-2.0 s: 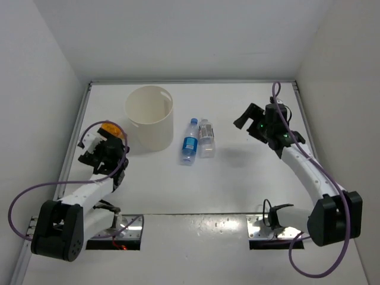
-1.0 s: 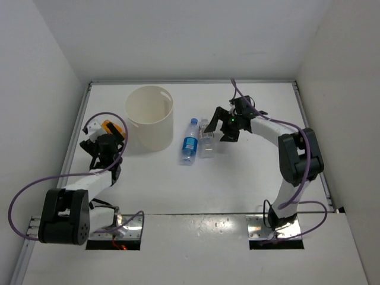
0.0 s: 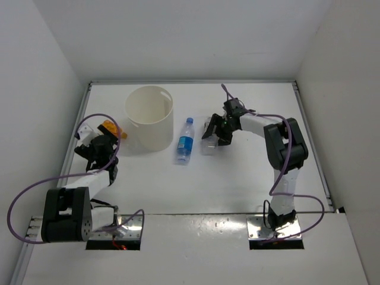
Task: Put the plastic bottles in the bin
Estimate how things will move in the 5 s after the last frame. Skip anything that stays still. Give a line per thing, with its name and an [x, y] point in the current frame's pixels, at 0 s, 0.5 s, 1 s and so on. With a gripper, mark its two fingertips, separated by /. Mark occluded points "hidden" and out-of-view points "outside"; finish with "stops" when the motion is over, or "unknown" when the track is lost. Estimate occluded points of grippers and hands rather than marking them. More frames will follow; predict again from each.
clear bottle with white label: [210, 136] [208, 89] [161, 55] [143, 85] [144, 86] hidden hidden hidden hidden hidden hidden
bottle with blue label and cap: [185, 142] [184, 141] [183, 141] [183, 141] [183, 141] [183, 141] [183, 141] [185, 141] [188, 141] [189, 141] [200, 125]
robot's right gripper: [204, 139]/[216, 145] [202, 100]/[213, 106] [157, 62]/[169, 62] [141, 101]/[155, 97] [143, 101]/[163, 95] [191, 64]/[217, 68] [199, 111]/[217, 122] [186, 139]/[202, 149] [180, 143]/[195, 153] [183, 146]/[191, 152] [200, 128]/[209, 135]

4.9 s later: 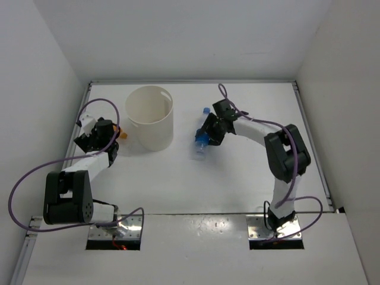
bottle with blue label and cap: [202, 135] [190, 76] [154, 81] [142, 99] [146, 104] stops
clear unlabelled bottle: [113, 146] [113, 146] [113, 146] [113, 146] [113, 146] [113, 146] [113, 146] [113, 146] [113, 146] [112, 147] [106, 135]
robot's left gripper: [87, 146]/[103, 132] [87, 146]/[103, 133] [88, 144]/[104, 131] [87, 144]/[104, 130] [85, 139]/[101, 125] [83, 147]/[96, 131] [87, 148]/[97, 130] [100, 148]/[108, 130] [104, 151]/[110, 134] [107, 150]/[112, 138] [99, 139]/[105, 127]
robot's right gripper: [197, 137]/[206, 143] [193, 90]/[204, 95] [147, 90]/[161, 88] [138, 105]/[155, 98] [147, 107]/[167, 100] [173, 105]/[195, 104] [179, 102]/[201, 103] [182, 102]/[203, 104] [184, 102]/[205, 105] [189, 104]/[209, 107] [192, 105]/[211, 108]

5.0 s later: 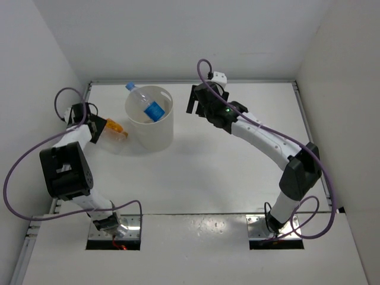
clear unlabelled bottle: [106, 134] [79, 87] [109, 53] [137, 63] [145, 89] [143, 107] [139, 108] stops
small orange bottle: [115, 128] [111, 134] [108, 142] [108, 145] [108, 145] [110, 141] [110, 137] [110, 137] [108, 141] [108, 143] [110, 144]
robot's left gripper: [98, 137]/[104, 125] [68, 86]/[76, 74] [102, 50]/[112, 41] [133, 64]/[146, 57] [135, 89]/[148, 83] [130, 105]/[151, 97] [101, 59]/[122, 44] [72, 102]/[82, 82] [93, 131]/[104, 114] [97, 141]/[109, 125] [102, 147]/[112, 134]
robot's right gripper: [192, 105]/[212, 109] [197, 112]/[217, 116] [199, 111]/[218, 116] [202, 118]/[221, 124] [202, 120]/[220, 126] [203, 120]/[221, 126] [204, 123]/[222, 129] [209, 120]/[226, 127] [215, 121]/[231, 130] [216, 124]/[232, 134] [218, 126]/[233, 136]

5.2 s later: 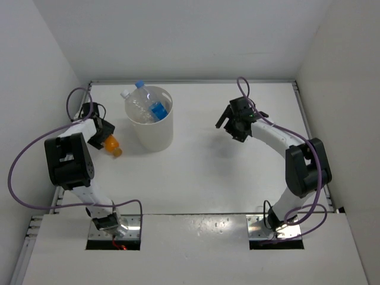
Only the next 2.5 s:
small orange bottle: [111, 144] [97, 116] [99, 83] [139, 52] [151, 99] [158, 107]
robot's left gripper: [103, 146]/[111, 134] [88, 118]/[95, 104] [80, 74]/[86, 60] [132, 47]/[144, 37] [138, 92]/[155, 84] [130, 80]/[150, 70]
robot's right gripper: [218, 127]/[233, 137] [218, 127]/[233, 137] [218, 130]/[233, 140] [219, 136]/[233, 147] [219, 135]/[233, 146] [219, 133]/[233, 144]

